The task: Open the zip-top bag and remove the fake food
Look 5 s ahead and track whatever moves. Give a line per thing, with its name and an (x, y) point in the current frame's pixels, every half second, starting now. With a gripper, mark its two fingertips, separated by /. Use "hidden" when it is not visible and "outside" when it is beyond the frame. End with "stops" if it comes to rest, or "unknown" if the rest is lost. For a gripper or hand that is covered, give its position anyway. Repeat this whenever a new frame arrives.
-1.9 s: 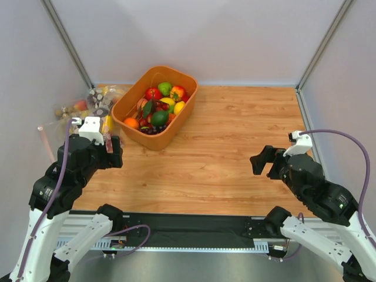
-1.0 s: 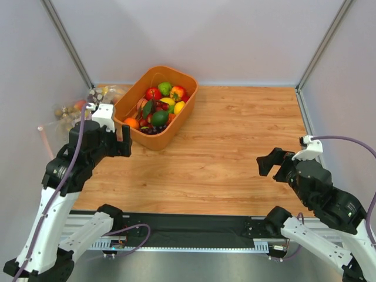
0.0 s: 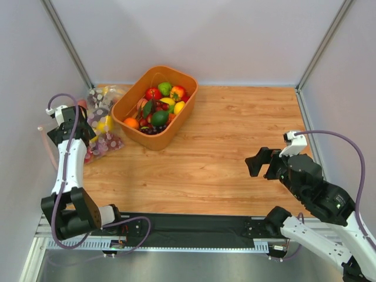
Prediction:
polka-dot zip-top bag of fake food: (84, 138) (85, 138) (88, 136) (91, 135) (94, 137) (100, 143) (117, 148) (136, 133) (196, 153) (197, 170) (194, 174)
robot's left gripper: (65, 150)/(84, 138) (71, 154)/(88, 142) (81, 150)/(93, 141) (84, 150)/(95, 142) (91, 144)/(91, 144) (99, 148)/(99, 148) (120, 148)/(120, 148) (135, 136)/(135, 136) (189, 149)/(189, 149) (183, 177)/(183, 177) (181, 177)/(182, 180)
robot's right gripper: (246, 159)/(269, 158) (240, 159)/(262, 157) (242, 156)/(262, 155) (241, 156)/(262, 155) (241, 156)/(261, 155) (241, 156)/(261, 156) (238, 157)/(258, 157) (233, 154)/(254, 154) (236, 154)/(258, 155) (234, 157)/(255, 157) (207, 157)/(224, 151)

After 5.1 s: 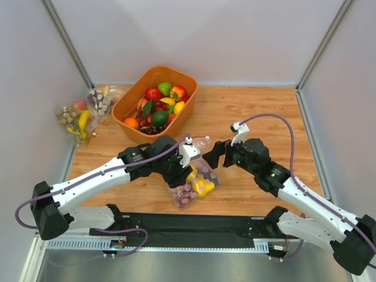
polka-dot zip-top bag of fake food: (194, 173) (193, 173) (186, 170) (184, 169) (183, 169) (185, 170) (188, 172) (190, 174) (190, 176) (191, 178) (190, 180)
robot's left gripper: (179, 174)/(185, 184) (180, 172)/(186, 187) (176, 163)/(184, 179) (170, 145)/(181, 160) (169, 145)/(180, 159) (166, 143)/(178, 156) (169, 136)/(180, 150) (189, 126)/(197, 144) (199, 149)/(199, 162) (200, 164)/(200, 164) (198, 166)/(198, 166)
robot's right gripper: (203, 154)/(220, 148) (195, 152)/(208, 146) (195, 147)/(195, 147) (194, 147)/(200, 142) (182, 140)/(191, 134) (186, 147)/(186, 147) (196, 152)/(196, 152) (203, 162)/(203, 162) (205, 165)/(205, 165) (209, 169)/(212, 161) (210, 166)/(216, 153)

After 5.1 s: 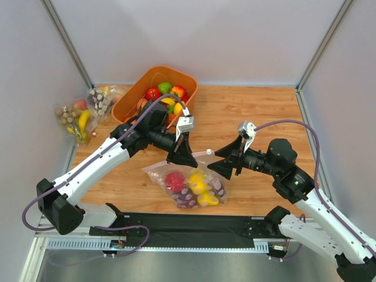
polka-dot zip-top bag of fake food: (190, 180) (190, 181) (192, 183) (194, 184) (195, 185) (195, 186) (195, 186) (195, 187) (194, 188) stops
robot's left gripper: (197, 167)/(197, 167) (198, 169)/(198, 170) (193, 144)/(197, 166) (204, 142)/(210, 165) (213, 145)/(216, 166) (217, 158)/(217, 171) (218, 165)/(218, 167) (216, 167)/(216, 168) (211, 169)/(211, 171) stops
robot's right gripper: (208, 164)/(214, 152) (209, 154)/(209, 154) (212, 161)/(212, 161) (214, 164)/(214, 164) (214, 166)/(214, 166) (214, 167)/(214, 167) (214, 168)/(214, 168) (217, 168)/(217, 168) (218, 175)/(221, 163) (209, 180)/(212, 166) (204, 169)/(204, 169)

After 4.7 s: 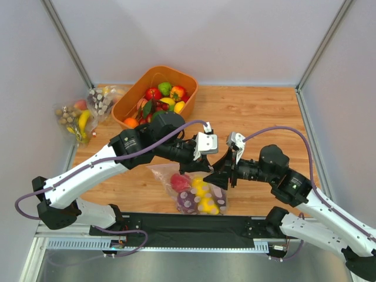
polka-dot zip-top bag of fake food: (193, 188) (190, 187) (186, 187) (185, 189) (183, 192) (183, 192) (182, 193) stops
robot's left gripper: (210, 169)/(210, 171) (208, 166)/(208, 168) (201, 165)/(201, 166) (199, 169)/(199, 171) (198, 171)/(198, 173) (198, 171)/(198, 173) (198, 171)/(198, 173) (198, 171)/(198, 172) (197, 171)/(197, 172) (195, 174)/(195, 176) (196, 175)/(196, 177)
robot's right gripper: (203, 178)/(206, 170) (210, 165)/(210, 165) (213, 163)/(213, 163) (208, 173)/(215, 156) (202, 170)/(206, 160) (197, 170)/(198, 165) (197, 169)/(197, 169) (199, 168)/(199, 168) (202, 165)/(202, 165) (199, 195)/(199, 195) (226, 205)/(226, 205)

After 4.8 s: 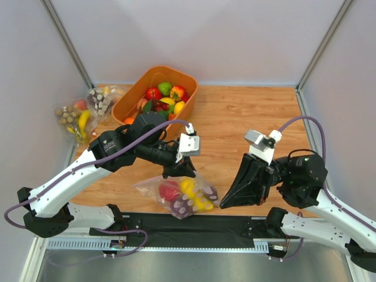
polka-dot zip-top bag of fake food: (180, 194) (181, 194) (185, 192) (187, 194) (188, 195) (198, 193) (208, 194) (209, 194) (205, 196) (210, 195) (209, 197)
robot's left gripper: (196, 175)/(196, 176) (198, 174)/(198, 176) (199, 171)/(199, 173) (196, 174)/(196, 176) (200, 174)/(199, 176) (200, 173)/(199, 175) (199, 173)/(199, 174) (204, 177)/(204, 178) stops
robot's right gripper: (219, 203)/(219, 203) (229, 206)/(229, 206) (220, 196)/(213, 181) (210, 191)/(218, 173) (197, 194)/(202, 178) (203, 186)/(203, 186) (212, 182)/(212, 182) (204, 178)/(208, 171) (192, 182)/(192, 182) (211, 175)/(211, 175) (201, 183)/(205, 173)

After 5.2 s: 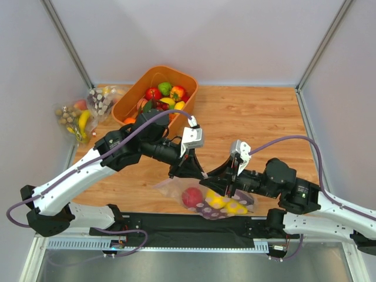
polka-dot zip-top bag of fake food: (207, 197) (207, 197) (207, 196) (197, 188) (190, 183) (185, 179) (187, 179) (194, 179) (209, 188) (213, 204) (213, 214)
robot's left gripper: (204, 177)/(204, 178) (204, 180)/(204, 181) (203, 179)/(202, 180) (200, 162)/(200, 163) (179, 142)/(180, 142) (187, 136)/(188, 137) (193, 135)/(194, 136) (197, 141)/(199, 141) (185, 142)/(199, 164) (208, 158)/(211, 187) (214, 190)/(214, 190)
robot's right gripper: (200, 180)/(201, 176) (202, 177)/(202, 176) (215, 173)/(215, 173) (200, 176)/(208, 164) (179, 180)/(195, 164) (170, 172)/(187, 159) (175, 168)/(192, 159) (199, 166)/(199, 166) (215, 172)/(215, 171) (212, 192)/(212, 192) (214, 202)/(213, 201)

